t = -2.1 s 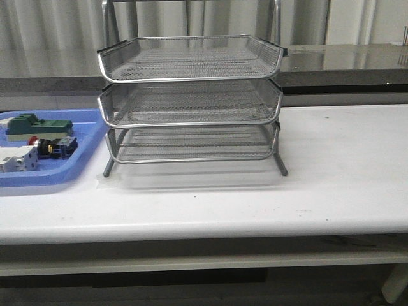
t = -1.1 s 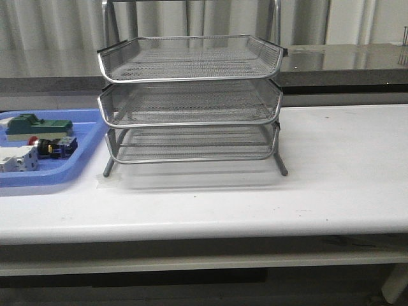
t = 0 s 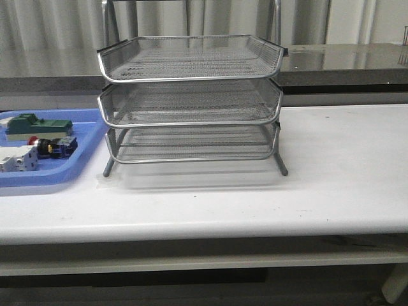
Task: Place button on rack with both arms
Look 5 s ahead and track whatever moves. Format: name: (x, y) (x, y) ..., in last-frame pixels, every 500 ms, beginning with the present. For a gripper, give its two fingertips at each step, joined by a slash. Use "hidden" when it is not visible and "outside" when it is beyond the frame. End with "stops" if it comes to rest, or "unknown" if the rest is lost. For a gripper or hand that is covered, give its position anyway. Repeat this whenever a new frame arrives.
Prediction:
silver mesh rack tray: (190, 104) (190, 104) (190, 104) (190, 104) (190, 104) (190, 104) (190, 104) (188, 105) (188, 115) (188, 125) (189, 127)
robot's right gripper: outside outside outside (324, 65)/(347, 92) (283, 97)/(301, 119) (265, 102)/(281, 122) (252, 111)/(261, 122) (254, 116)/(259, 122) (271, 137)/(277, 143) (281, 156)/(294, 170) (280, 136)/(307, 162)

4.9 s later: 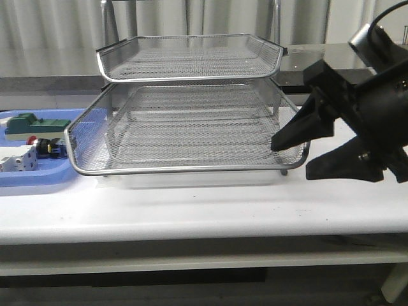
robot's right gripper: (278, 148)/(305, 174) (323, 113)/(357, 134) outside outside outside outside stops

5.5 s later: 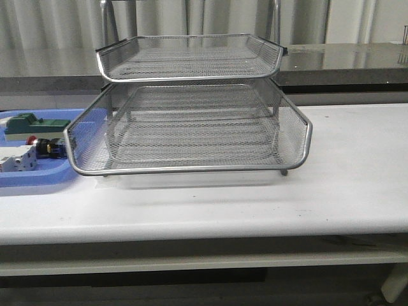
red-capped push button: (53, 147) (53, 147) (53, 147) (53, 147) (53, 147) (53, 147) (52, 144) (51, 134) (42, 100) (45, 61) (52, 23)
robot's left gripper: outside outside (7, 51)/(29, 69) (26, 95)/(42, 114) (43, 120)/(56, 140) (48, 136)/(59, 156) (51, 139)/(61, 157) (55, 140)/(60, 148) (48, 100)/(54, 107) (22, 43)/(32, 49) outside/(51, 4)

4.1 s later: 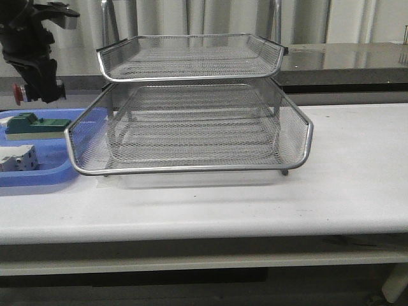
red-capped push button: (40, 92) (46, 54) (53, 16) (108, 47) (175, 96) (190, 120) (193, 127) (194, 130) stops
robot's left gripper: (44, 91)/(50, 98) (22, 28)/(33, 34) (48, 0)/(59, 4) (132, 39)/(141, 42) (199, 91)/(209, 98) (203, 120)/(213, 128) (202, 121)/(215, 132) (201, 120)/(216, 132) (187, 71)/(202, 81) outside outside

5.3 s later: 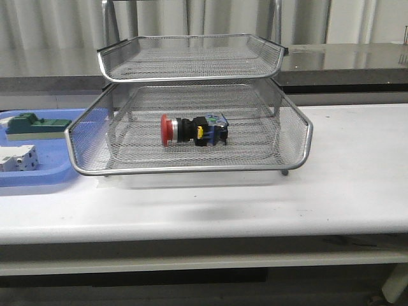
red-capped push button: (194, 130) (194, 130) (194, 130) (194, 130) (194, 130) (194, 130) (194, 130) (194, 130) (194, 130) (194, 130) (194, 118)
silver mesh rack tray: (189, 127) (189, 127) (189, 127) (189, 127) (189, 127) (189, 127) (189, 127) (189, 127) (189, 127) (190, 126) (190, 117)
robot's right gripper: outside outside outside outside outside outside outside (294, 153)/(294, 153) (213, 195)/(213, 195) (203, 213)/(203, 213) (203, 184)/(203, 184)

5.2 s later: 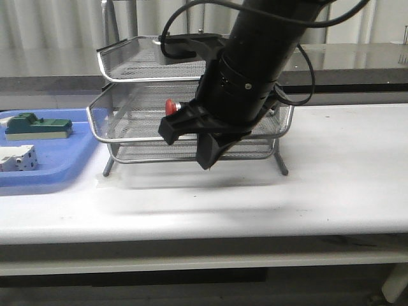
red-capped push button: (194, 110) (194, 100) stops
silver mesh rack tray: (191, 111) (191, 102) stops
robot's right gripper: (204, 162)/(204, 162) (208, 140)/(208, 140) (215, 143)/(215, 143) (259, 88)/(259, 88) outside outside outside outside outside outside outside

